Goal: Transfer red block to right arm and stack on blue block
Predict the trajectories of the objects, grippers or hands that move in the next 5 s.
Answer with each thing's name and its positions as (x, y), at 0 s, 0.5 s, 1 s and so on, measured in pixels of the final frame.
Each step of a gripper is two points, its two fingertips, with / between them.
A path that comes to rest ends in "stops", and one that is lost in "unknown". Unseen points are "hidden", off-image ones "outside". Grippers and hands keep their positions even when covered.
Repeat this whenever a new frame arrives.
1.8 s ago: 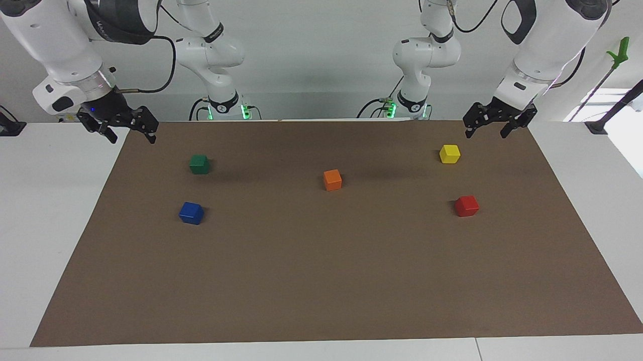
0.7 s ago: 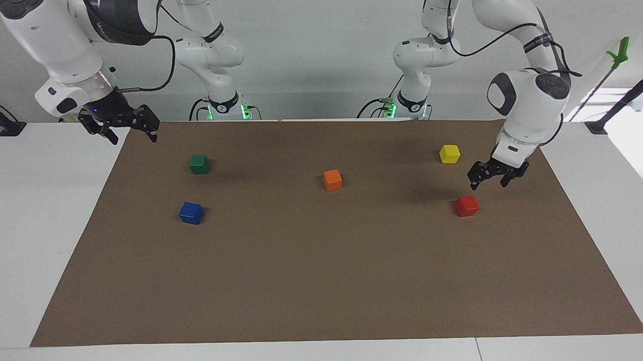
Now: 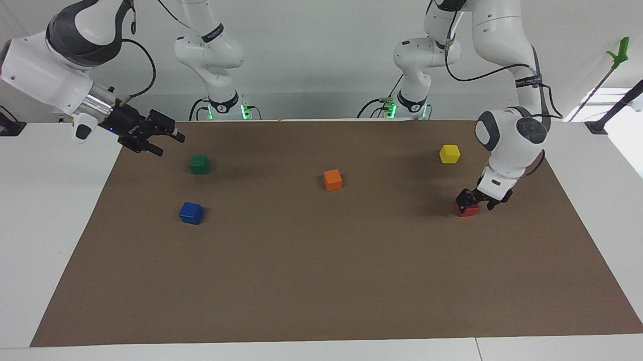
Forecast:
red block: (466, 206) (469, 206) (447, 169) (400, 134) (337, 110) (312, 102) (310, 101) (309, 100) (309, 98) (310, 99) (312, 108)
robot's left gripper: (463, 212)/(489, 209) (462, 212)/(478, 209) (453, 191)/(464, 184) (401, 137)/(408, 127) (332, 120)/(333, 107) (311, 115)/(310, 101) (310, 114)/(308, 100) (309, 112)/(307, 98) (309, 110)/(307, 95) (333, 107)/(329, 82) (390, 133)/(385, 111)
robot's right gripper: (165, 153)/(184, 140) (204, 155)/(210, 135) (233, 134)/(227, 112) (266, 113)/(247, 95) (296, 111)/(275, 96) (311, 108)/(290, 94) (318, 106)/(296, 91) (319, 104)/(306, 95) (320, 102)/(307, 93) (320, 104)/(307, 93) (322, 115)/(310, 103)

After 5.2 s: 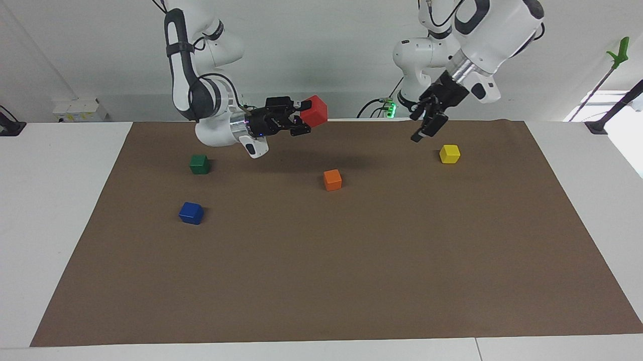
red block: (313, 111) (309, 114) (294, 114) (236, 145) (197, 166) (190, 188) (186, 203) (186, 205) stops
robot's left gripper: (419, 140)/(418, 121) (463, 135)/(481, 122) (489, 132)/(517, 122) (486, 137)/(517, 132) (478, 128)/(509, 125) (483, 132)/(514, 129) (478, 135)/(510, 131) (479, 135)/(511, 132) stops
robot's right gripper: (321, 117)/(312, 104) (314, 121)/(313, 108) (289, 121)/(300, 111) (227, 148)/(246, 144) (185, 168)/(205, 169) (173, 190)/(193, 192) (178, 204)/(196, 208) (177, 206)/(194, 210) (178, 206)/(195, 212) (177, 203)/(203, 212) (165, 191)/(194, 200)

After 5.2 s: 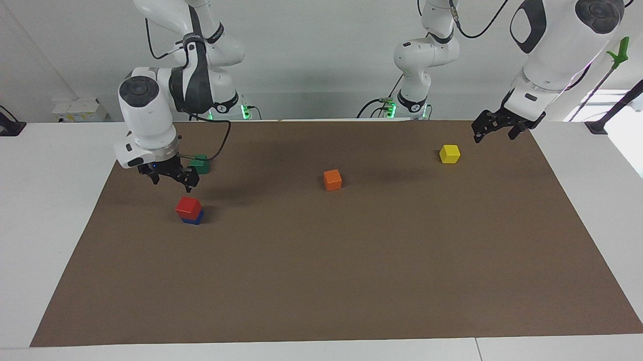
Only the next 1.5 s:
robot's right gripper: (157, 182)/(188, 190) (130, 151)/(164, 151) (121, 128)/(157, 127) (117, 134)/(154, 134)

